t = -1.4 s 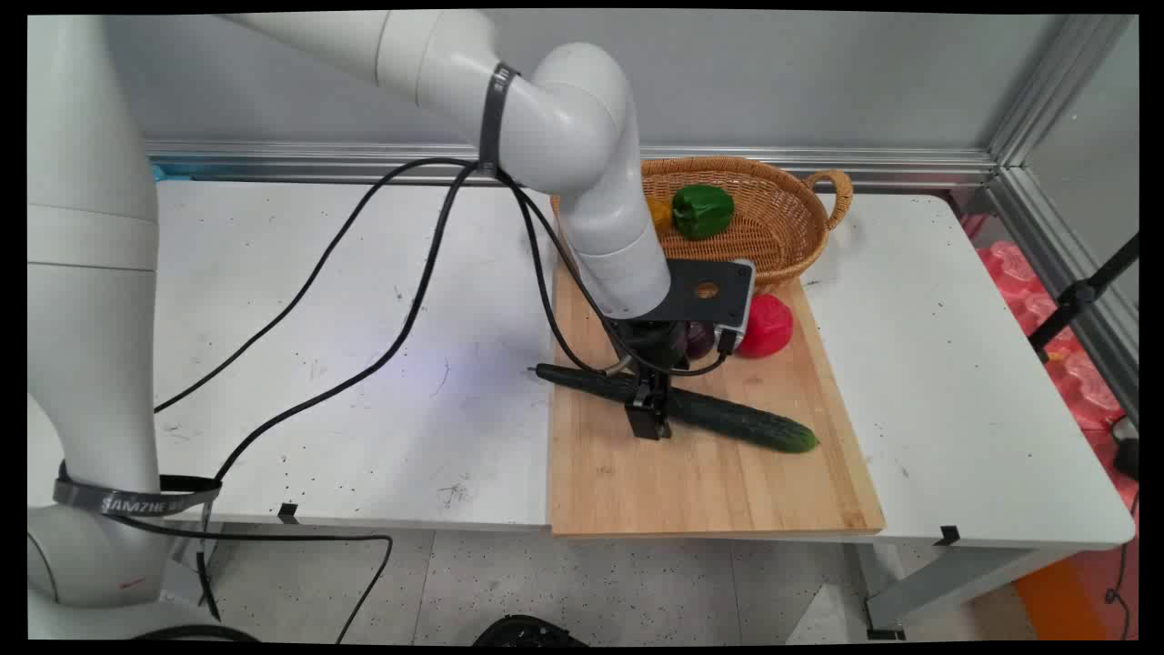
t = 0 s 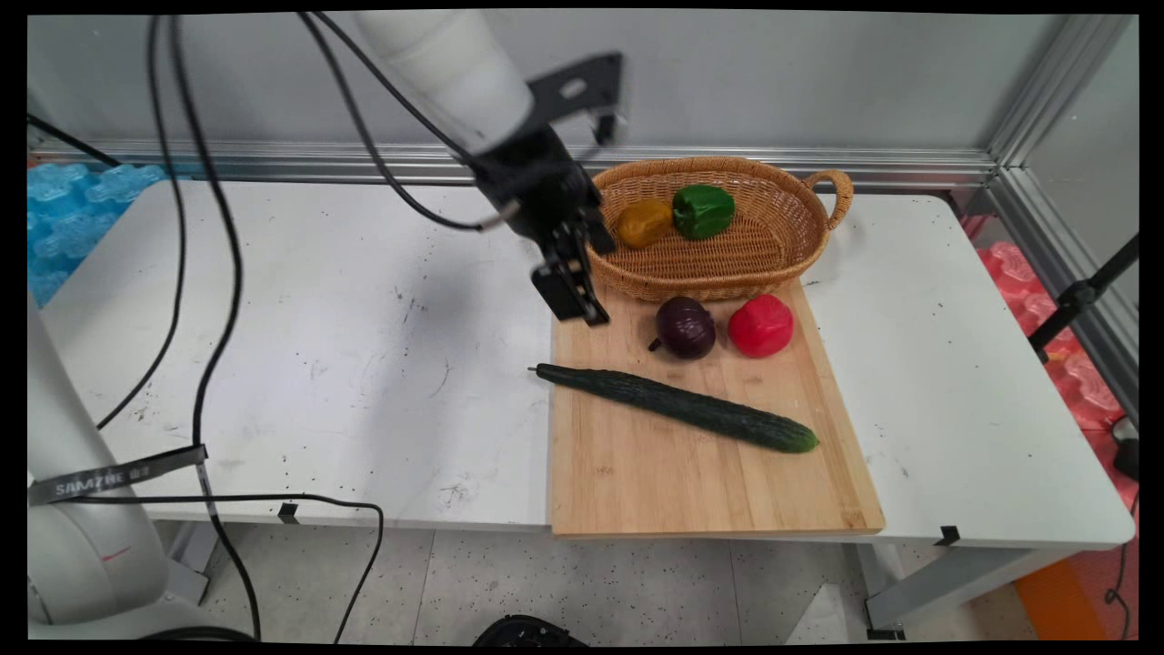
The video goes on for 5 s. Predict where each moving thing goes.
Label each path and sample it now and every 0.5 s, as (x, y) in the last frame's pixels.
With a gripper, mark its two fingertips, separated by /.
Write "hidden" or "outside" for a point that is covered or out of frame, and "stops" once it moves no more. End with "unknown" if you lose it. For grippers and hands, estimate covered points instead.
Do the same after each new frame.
yellow potato: (648, 222) (648, 222) (648, 222) (648, 222) (648, 222) (648, 222) (648, 223) (641, 220) (645, 200) (651, 192) (654, 236)
black two-finger gripper: (598, 324)/(606, 253) (573, 253)/(562, 192) (582, 201)/(568, 173) (608, 181)/(597, 168) (649, 199)/(625, 174) (669, 226)/(632, 193) (673, 240)/(634, 205) (663, 234)/(636, 207) (664, 214)/(644, 192) (667, 212)/(652, 183) (665, 262)/(659, 224)

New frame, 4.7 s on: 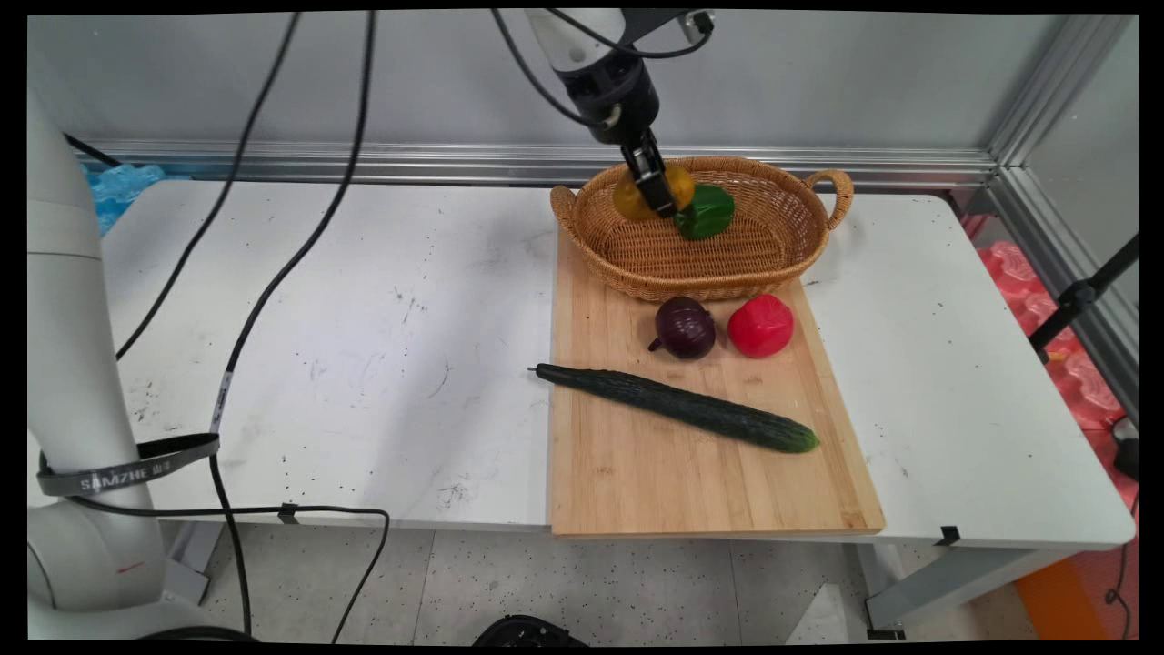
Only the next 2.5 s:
yellow potato: (653, 191) (655, 258) (663, 321) (678, 377) (694, 432) (702, 462)
black two-finger gripper: (667, 215)/(655, 182) (664, 285)/(662, 245) (667, 350)/(671, 304) (681, 407)/(685, 360) (695, 465)/(698, 416) (702, 495)/(706, 446)

